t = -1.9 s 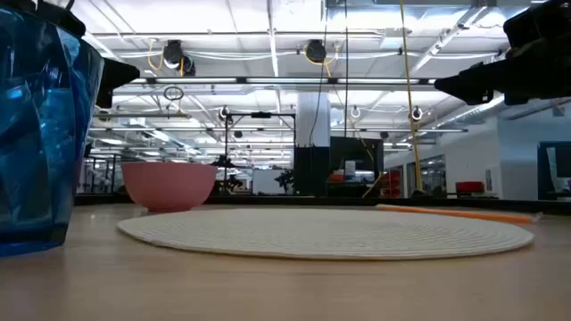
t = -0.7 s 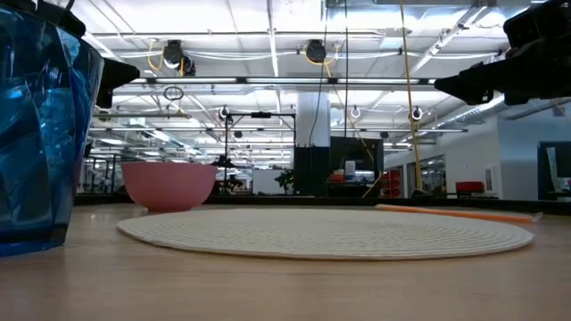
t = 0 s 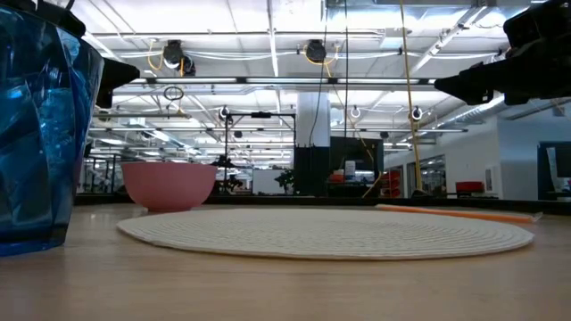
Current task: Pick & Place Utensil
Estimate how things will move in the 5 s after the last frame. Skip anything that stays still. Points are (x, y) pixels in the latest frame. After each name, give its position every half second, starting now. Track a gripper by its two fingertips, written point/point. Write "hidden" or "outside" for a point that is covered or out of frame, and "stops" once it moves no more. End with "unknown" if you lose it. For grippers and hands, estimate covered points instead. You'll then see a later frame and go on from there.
robot's right gripper: (457, 100)/(435, 105) (457, 100)/(435, 105) (457, 99)/(435, 105) (458, 100)/(435, 105) (457, 100)/(435, 105) (457, 100)/(435, 105) (458, 100)/(435, 104) (455, 69)/(435, 95) (450, 74)/(433, 95) stops

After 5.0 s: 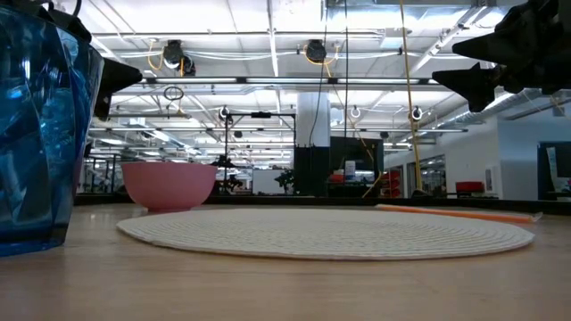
pink bowl: (169, 185) (169, 185) (169, 185) (169, 185) (169, 185) (169, 185) (169, 185) (169, 185) (169, 185) (174, 184) (187, 182)
robot's left gripper: (140, 76)/(138, 73) (143, 78)/(141, 76) (140, 73)/(136, 68) (134, 6)/outside (160, 12)/(155, 3) (174, 75)/(172, 71) (164, 121)/(161, 121) (151, 135)/(157, 134) (148, 156)/(154, 156) (147, 172)/(153, 172) (154, 166)/(160, 165)
robot's right gripper: (450, 73)/(433, 96) (444, 82)/(438, 88) (441, 84)/(438, 88) (444, 50)/(441, 54) (443, 22)/(439, 28) (417, 45)/(414, 49) (412, 56)/(409, 61) (409, 65)/(406, 69) stops

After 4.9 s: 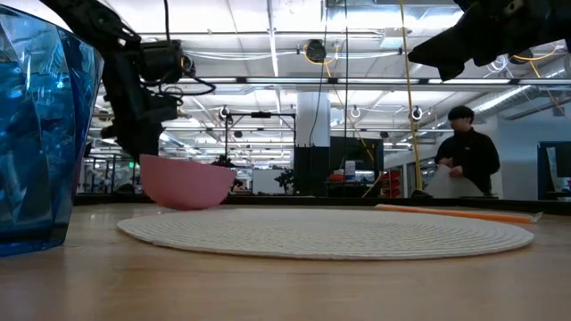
pink bowl: (187, 182) (185, 184) (185, 184) (184, 184) (178, 184) (189, 176) (225, 109) (243, 113) (256, 137) (260, 152) (257, 161)
robot's left gripper: (150, 169)/(156, 169) (170, 159)/(174, 156) (162, 163)/(173, 158) (150, 176)/(158, 172) (149, 182)/(154, 181) (173, 172)/(174, 172) (222, 117)/(222, 117) (243, 131)/(243, 131) (253, 158)/(253, 158) (252, 157)/(252, 157) (247, 169)/(247, 169)
robot's right gripper: (411, 64)/(407, 69) (411, 66)/(407, 71) (411, 66)/(407, 71) (411, 66)/(407, 71) (411, 66)/(407, 71) (412, 74)/(408, 78) (413, 83)/(409, 87) (407, 55)/(403, 60) stops

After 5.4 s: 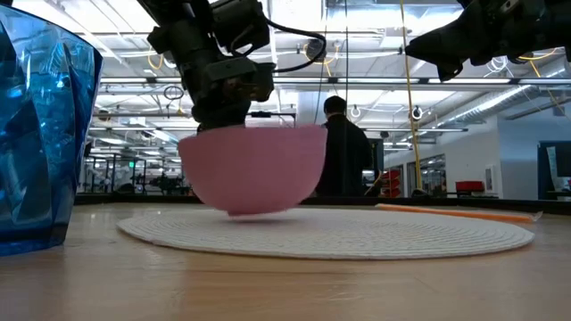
pink bowl: (253, 168) (259, 178) stops
robot's left gripper: (247, 169)/(248, 168) (260, 159)/(263, 155) (241, 70)/(244, 64) (172, 57)/(172, 48) (80, 107)/(82, 100) outside outside outside outside outside outside
robot's right gripper: (407, 58)/(404, 63) (408, 62)/(405, 67) (412, 79)/(409, 84) (412, 74)/(407, 79) (413, 82)/(408, 87) (415, 88)/(410, 92) (413, 81)/(408, 86) stops

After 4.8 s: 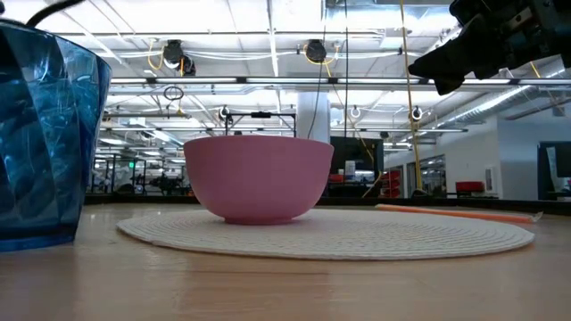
translucent blue cup: (42, 134) (42, 134) (42, 134) (36, 132) stops
robot's left gripper: outside outside outside (8, 205)/outside (40, 187)/(29, 195) (8, 173)/(17, 172) outside/(8, 173) outside/(4, 208) outside outside outside
robot's right gripper: (411, 77)/(407, 81) (411, 77)/(407, 82) (411, 76)/(407, 81) (411, 76)/(407, 81) (412, 78)/(407, 83) (412, 78)/(407, 83) (414, 84)/(409, 89) stops

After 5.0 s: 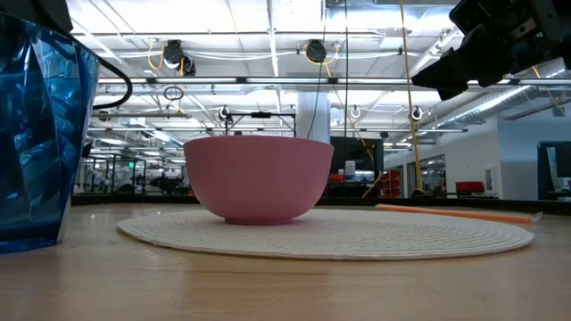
light green utensil: hidden hidden hidden hidden (61, 216) (64, 215) (68, 215) (70, 215) (72, 214) (81, 210) (89, 202)
robot's left gripper: outside outside outside outside (3, 224)/(3, 224) (18, 220)/(18, 220) outside outside outside (29, 214)/(29, 214) (54, 205)/(54, 205)

